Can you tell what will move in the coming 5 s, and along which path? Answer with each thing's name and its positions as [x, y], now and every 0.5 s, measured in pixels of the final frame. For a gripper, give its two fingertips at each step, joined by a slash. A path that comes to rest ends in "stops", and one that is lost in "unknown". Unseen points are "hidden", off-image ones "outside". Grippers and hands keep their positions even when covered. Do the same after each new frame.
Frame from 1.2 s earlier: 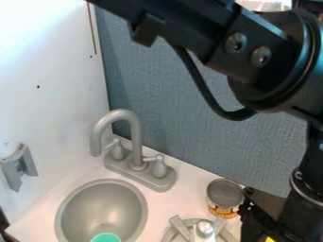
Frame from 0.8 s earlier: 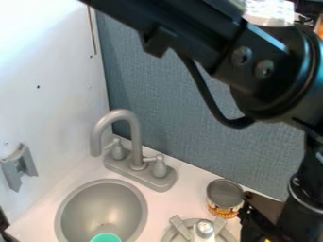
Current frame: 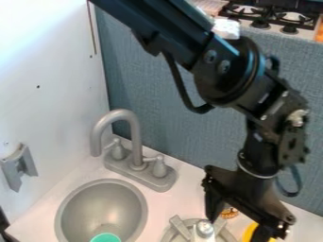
white salt shaker with silver cap: [204, 236] [204, 236] [204, 236] [204, 236] [203, 236] [207, 227] hidden hidden hidden hidden hidden
black robot gripper: [211, 222]/[254, 240] [194, 222]/[231, 240] [184, 223]/[218, 240] [185, 228]/[214, 240] [189, 234]/[210, 240] [195, 227]/[216, 237] outside outside outside outside outside

